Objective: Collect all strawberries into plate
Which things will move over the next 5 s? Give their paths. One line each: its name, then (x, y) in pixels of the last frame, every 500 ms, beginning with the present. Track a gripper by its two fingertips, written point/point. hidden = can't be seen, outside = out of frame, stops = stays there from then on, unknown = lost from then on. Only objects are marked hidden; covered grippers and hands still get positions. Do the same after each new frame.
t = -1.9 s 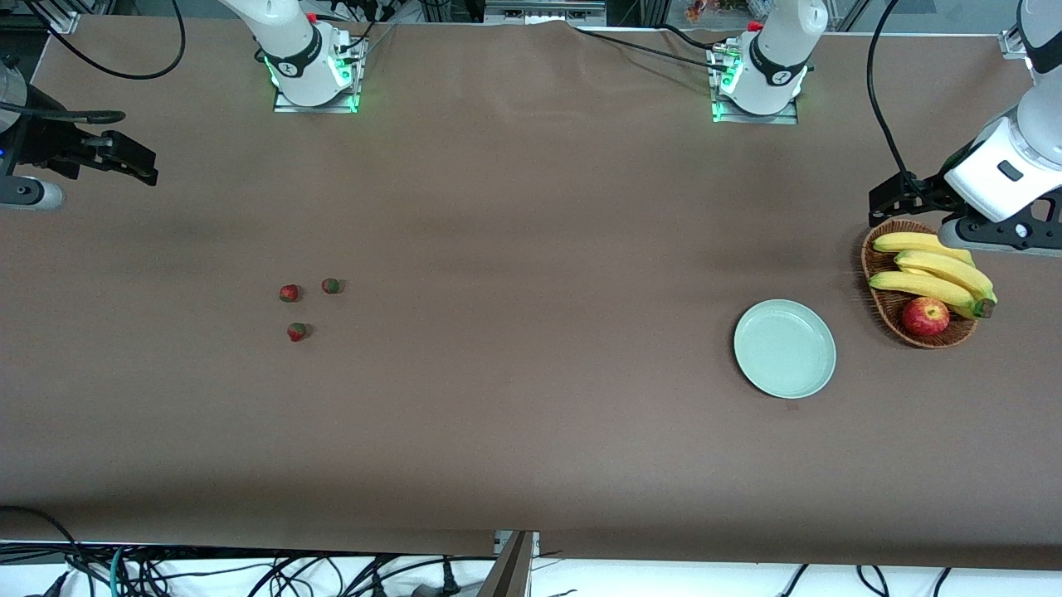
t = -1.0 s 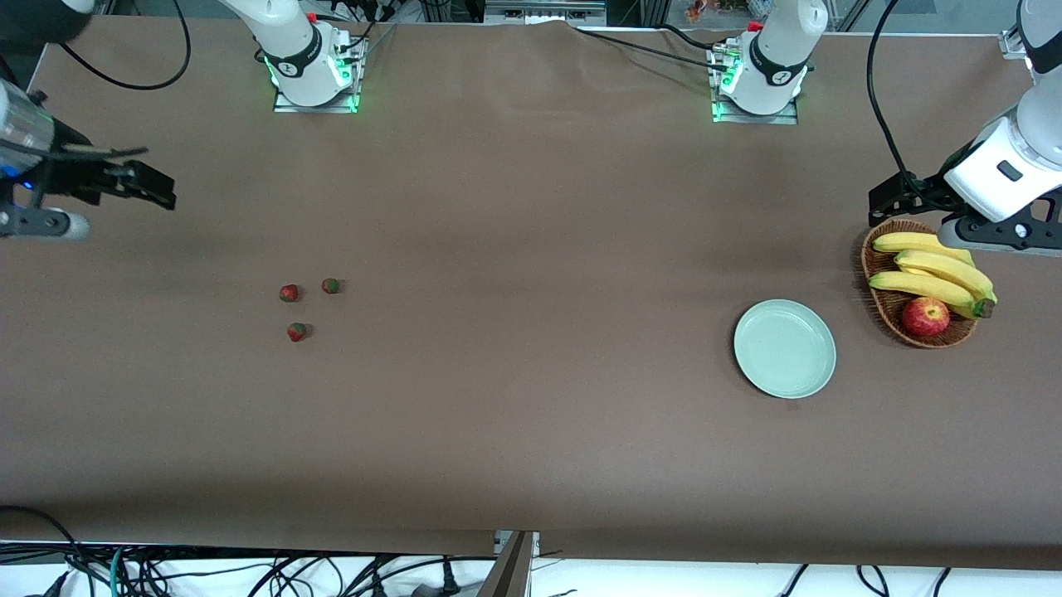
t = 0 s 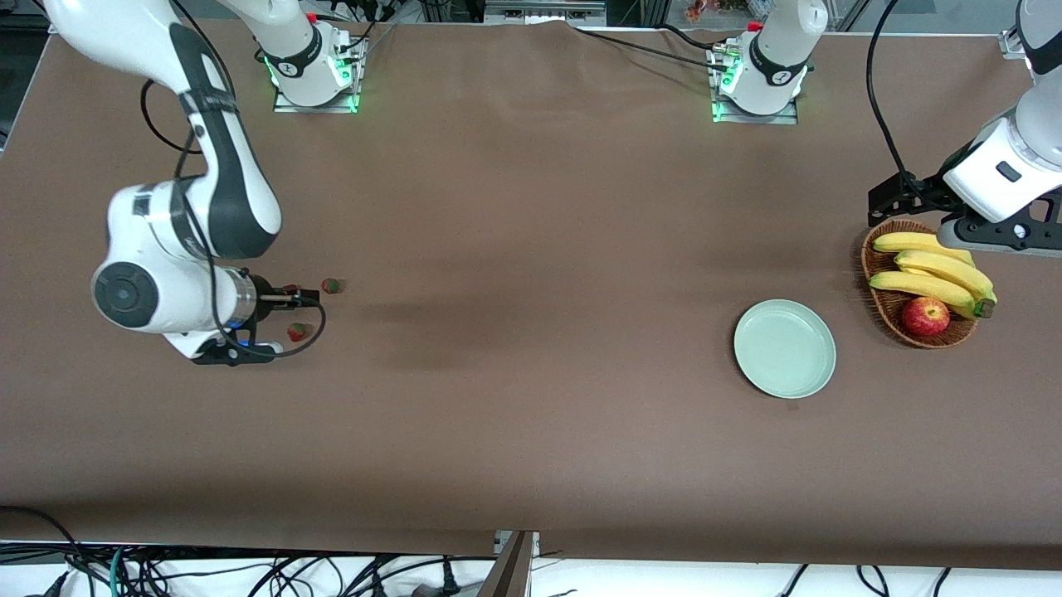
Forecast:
dark strawberry with green top: (330, 285) (330, 285) hidden hidden hidden hidden hidden hidden hidden (606, 292) (606, 292)
robot's left gripper: (872, 220)/(939, 226) (872, 220)/(939, 226) (872, 220)/(939, 226) (872, 220)/(939, 226) (872, 220)/(939, 226) (872, 220)/(939, 226) (872, 220)/(939, 226) (874, 221)/(941, 226) (873, 220)/(940, 226) (836, 218)/(896, 227) (674, 261)/(724, 271)
robot's right gripper: (263, 302)/(312, 301) (295, 302)/(338, 302) (312, 290)/(354, 289) (318, 282)/(354, 281) (327, 285)/(342, 284) (361, 298)/(377, 298) (493, 294)/(509, 299) (594, 293)/(609, 297) (595, 298)/(620, 304) (496, 322)/(542, 331) (347, 319)/(394, 316)

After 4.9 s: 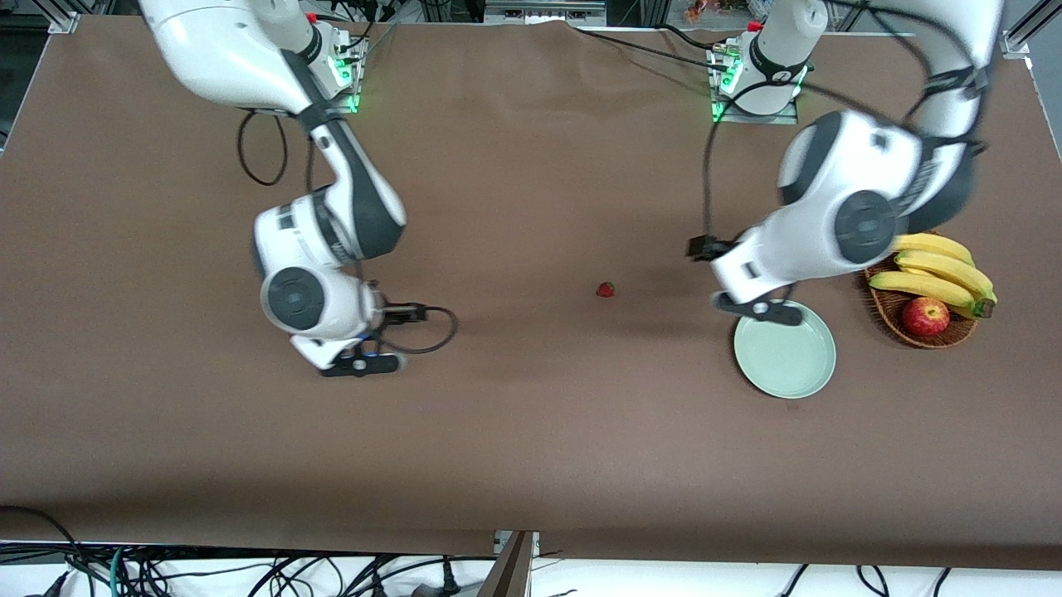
dark strawberry with green top: (606, 292) hidden hidden hidden hidden hidden hidden hidden (810, 343) stops
red strawberry: hidden hidden hidden hidden (294, 290) (375, 289) (476, 288) (569, 289) (613, 299) hidden hidden
robot's left gripper: (692, 257)/(743, 268) (601, 279)/(646, 287) (581, 279)/(620, 286) (599, 289)/(614, 292) (672, 294)/(689, 299) (757, 316)/(773, 325) (766, 324)/(788, 341) (769, 310)/(810, 341) (753, 293)/(798, 321) (677, 293)/(723, 308) (628, 291)/(671, 301)
robot's right gripper: (363, 320)/(411, 317) (256, 294)/(302, 292) (263, 282)/(306, 282) (268, 285)/(308, 286) (284, 287)/(296, 287) (324, 299)/(337, 299) (443, 292)/(456, 294) (581, 282)/(593, 286) (602, 290)/(620, 294) (517, 312)/(562, 324) (363, 326)/(411, 327)

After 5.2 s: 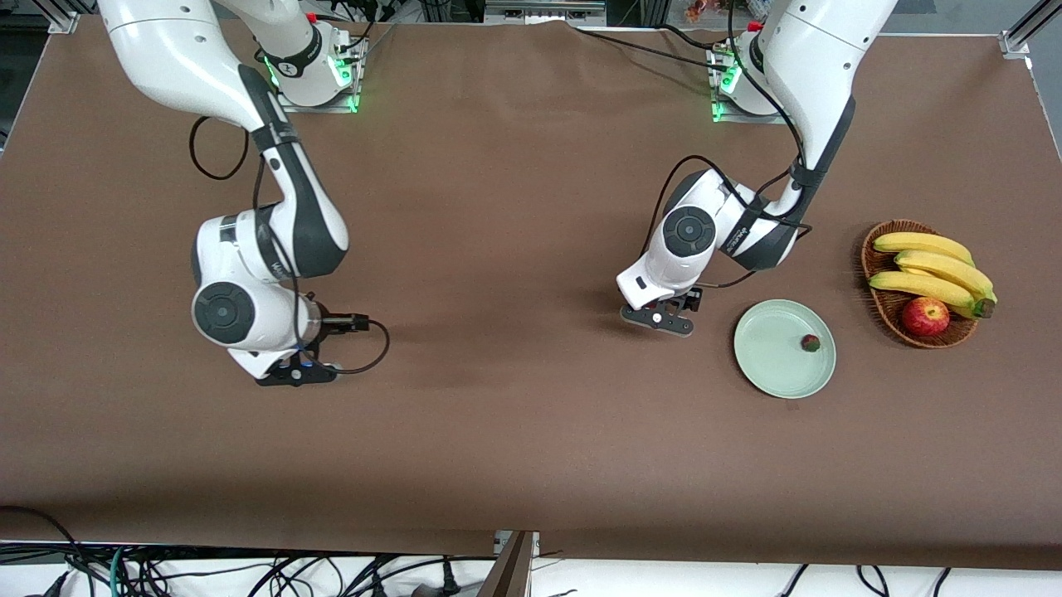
red strawberry: hidden hidden hidden hidden hidden hidden hidden (572, 285) (610, 282) (622, 289) hidden
robot's left gripper: (633, 296)/(675, 307) (635, 304)/(668, 314) (661, 315)/(675, 321) (728, 321)/(742, 330) (764, 332)/(780, 346) (755, 326)/(788, 356) (748, 306)/(788, 334) (704, 298)/(747, 317) (699, 299)/(742, 317) (680, 295)/(723, 312) (611, 277)/(653, 286)
robot's right gripper: (311, 329)/(358, 327) (272, 326)/(318, 327) (268, 332)/(313, 334) (274, 334)/(316, 336) (290, 335)/(305, 335) (329, 328)/(344, 326) (445, 303)/(460, 306) (574, 281)/(588, 285) (595, 281)/(620, 287) (520, 308)/(566, 320) (353, 297)/(406, 298)

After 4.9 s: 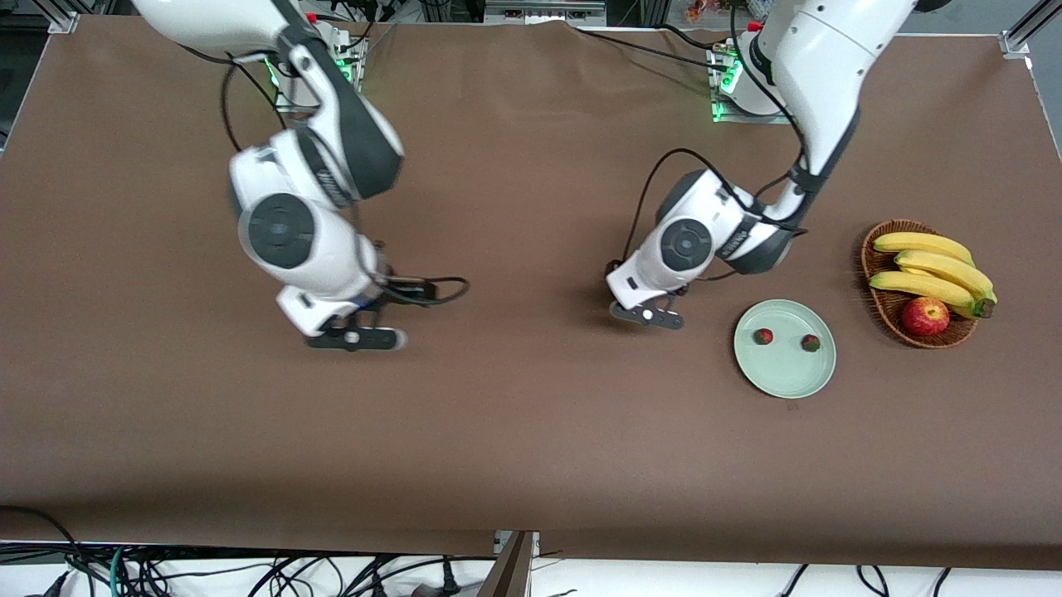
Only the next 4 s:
robot's left gripper: (618, 279)/(661, 289) (605, 281)/(638, 288) (624, 293)/(638, 296) (714, 311)/(729, 318) (759, 348)/(770, 361) (771, 356)/(785, 378) (793, 331)/(828, 373) (853, 269)/(907, 306) (896, 253)/(967, 263)
robot's right gripper: (371, 301)/(424, 303) (222, 254)/(282, 255) (143, 192)/(207, 199) (93, 161)/(161, 169) stops

